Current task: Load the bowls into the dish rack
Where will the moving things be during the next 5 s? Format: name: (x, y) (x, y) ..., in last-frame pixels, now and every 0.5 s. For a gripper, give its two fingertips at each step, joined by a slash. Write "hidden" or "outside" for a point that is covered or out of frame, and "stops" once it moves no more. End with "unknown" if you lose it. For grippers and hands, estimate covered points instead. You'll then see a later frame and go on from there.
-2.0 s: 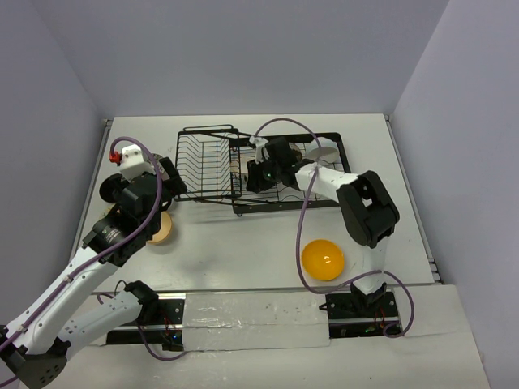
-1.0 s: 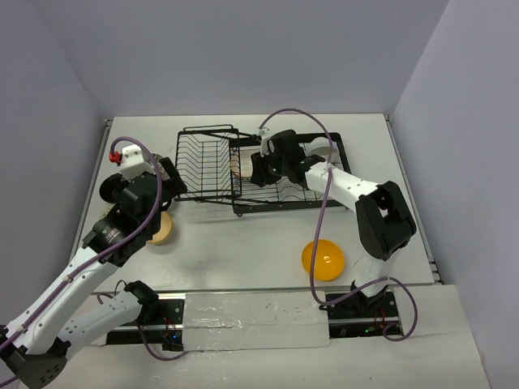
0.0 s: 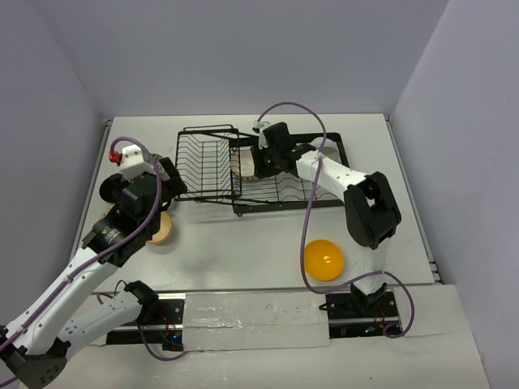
robot's left gripper: (146, 180)/(177, 170) (146, 180)/(177, 170) (146, 180)/(177, 170) (144, 180)/(175, 169) (125, 181)/(154, 165) (87, 194)/(108, 166) (73, 217)/(89, 187) (77, 220)/(92, 189) (81, 217)/(96, 188) (84, 215)/(100, 185) (86, 214)/(102, 184)
robot's right gripper: (255, 174)/(264, 171) (251, 173)/(259, 171) (247, 171)/(255, 169) (249, 173)/(260, 169) (234, 168)/(246, 162) (178, 209)/(184, 197) (165, 239)/(169, 226) (160, 245)/(164, 231) (157, 252)/(161, 236) (155, 252)/(160, 234) (158, 246)/(162, 228)

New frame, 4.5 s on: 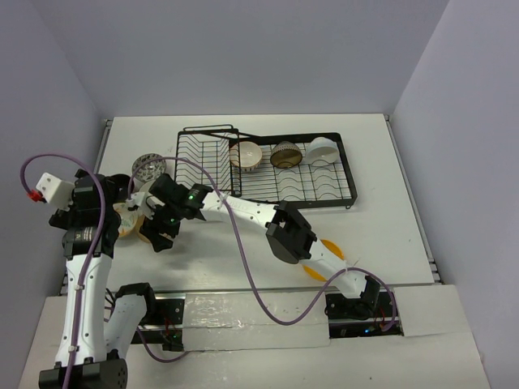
tan bowl: (154, 227) hidden hidden hidden hidden (173, 247) (168, 241) (171, 205) (201, 150) (206, 147) (217, 139)
robot's left gripper: (84, 215)/(100, 185) (86, 214)/(102, 184) (86, 213)/(103, 184) (87, 212)/(105, 184) (88, 212)/(105, 183) (88, 211)/(106, 183) (89, 210)/(107, 182) (89, 210)/(107, 182) (91, 209)/(109, 181) stops
robot's right gripper: (155, 252)/(160, 234) (158, 246)/(162, 228) (162, 249)/(165, 236) (164, 241)/(165, 236) (165, 241)/(165, 239) (169, 257)/(169, 255) (168, 258)/(168, 257) (174, 215)/(174, 213) (196, 159)/(196, 158) (200, 149)/(201, 148) (211, 141)/(212, 141)

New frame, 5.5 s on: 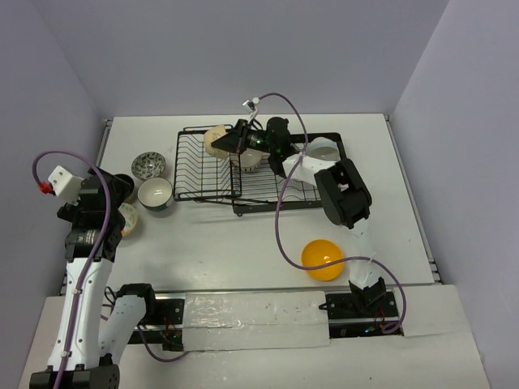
tan bowl: (217, 142) (221, 147) (214, 148) (212, 149) (212, 149) (212, 149) (212, 149) (214, 154) (216, 159) (221, 155) (225, 148)
black wire dish rack: (265, 170) (271, 170) (272, 169) (272, 169) (272, 169) (272, 169) (272, 169) (273, 169) (275, 169) stops
brown patterned bowl: (286, 155) (292, 155) (294, 154) (294, 154) (294, 154) hidden (294, 154) (295, 154) stops
pale blue-white bowl: (323, 151) (328, 151) (329, 150) (329, 150) (329, 150) (329, 150) (329, 150) (330, 150) stops
robot's left gripper: (94, 208)/(113, 181) (94, 208)/(113, 181) (94, 208)/(114, 181) (94, 208)/(114, 181) (94, 208)/(114, 182) (96, 207)/(115, 181) (98, 206)/(118, 181) (99, 205)/(119, 180) (99, 205)/(119, 180) (102, 203)/(123, 180) (158, 176)/(181, 167)
robot's right gripper: (213, 143)/(213, 143) (215, 149)/(216, 149) (220, 148)/(223, 148) (222, 148)/(225, 148) (225, 148)/(231, 146) (196, 145)/(204, 140) (202, 165)/(209, 159) (202, 153)/(202, 153) (209, 158)/(209, 158) (218, 150)/(218, 150) (226, 139)/(226, 139)

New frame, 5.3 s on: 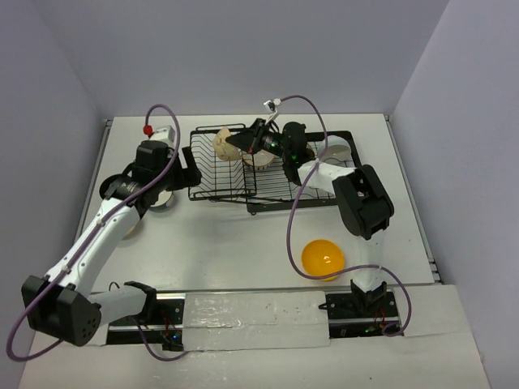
robot's left gripper: (177, 178)/(201, 174) (177, 189)/(202, 186) (183, 187)/(202, 185) (182, 187)/(201, 184) stops
robot's right gripper: (228, 138)/(228, 138) (231, 138)/(231, 138) (231, 141)/(231, 141) (231, 143)/(231, 143) (241, 138)/(242, 138) (244, 139)/(246, 140) (246, 143)/(249, 143) (243, 139)/(246, 139) (235, 143)/(235, 143) (233, 144)/(233, 144) (231, 144)/(231, 144)

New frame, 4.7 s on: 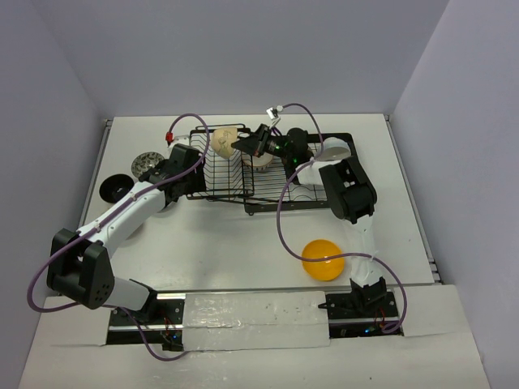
tan bowl: (224, 142) (221, 145) (218, 147) (216, 153) (219, 156) (219, 156) (219, 156) (219, 154) stops
robot's right gripper: (232, 144)/(232, 144) (229, 145)/(229, 146) (225, 146)/(225, 147) (226, 148)/(226, 148) (224, 150)/(226, 150) (210, 153)/(216, 149) (208, 174)/(213, 168) (207, 160)/(207, 160) (207, 158)/(207, 158) (207, 150)/(207, 150) (215, 142)/(215, 142)

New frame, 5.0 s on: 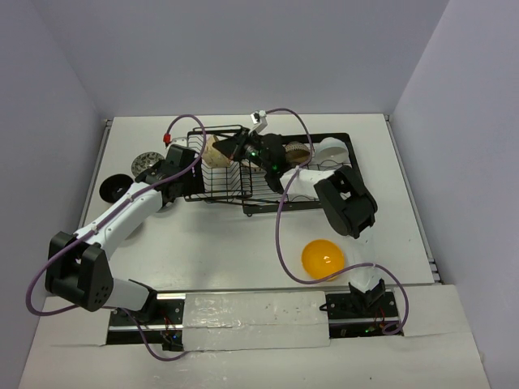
tan bowl: (217, 152) (218, 140) (221, 146) (223, 149) (220, 149) stops
robot's right gripper: (214, 143)/(214, 143) (223, 130)/(223, 130) (216, 134)/(216, 134) (231, 140)/(231, 140) (236, 139)/(237, 140) (241, 137)/(243, 138) (226, 132)/(229, 133) (204, 138)/(209, 138) (196, 150)/(201, 150) (190, 146)/(198, 145) (196, 155)/(203, 154)

